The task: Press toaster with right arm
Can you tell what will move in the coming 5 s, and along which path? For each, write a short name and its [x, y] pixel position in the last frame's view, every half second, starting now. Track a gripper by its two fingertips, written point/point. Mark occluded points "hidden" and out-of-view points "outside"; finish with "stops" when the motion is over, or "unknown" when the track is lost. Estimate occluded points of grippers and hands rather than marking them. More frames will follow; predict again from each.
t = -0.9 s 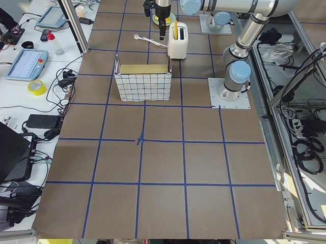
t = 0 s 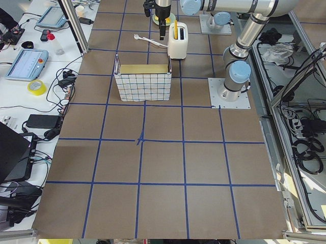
robot's right gripper: outside outside outside outside outside outside [175, 7]/[175, 7] [178, 14]/[178, 14] [180, 19]/[180, 19] [181, 21]/[181, 21] [182, 23]/[182, 23]

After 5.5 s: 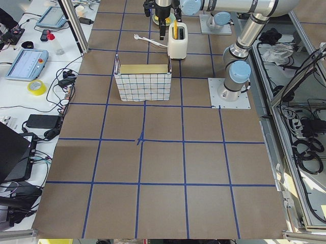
robot's right gripper: [181, 24]/[181, 24] [180, 26]/[180, 26] [180, 27]/[180, 27] [180, 27]/[180, 27] [180, 28]/[180, 28] [179, 28]/[179, 28] [178, 25]/[178, 25] [176, 17]/[176, 16] [167, 3]/outside outside outside

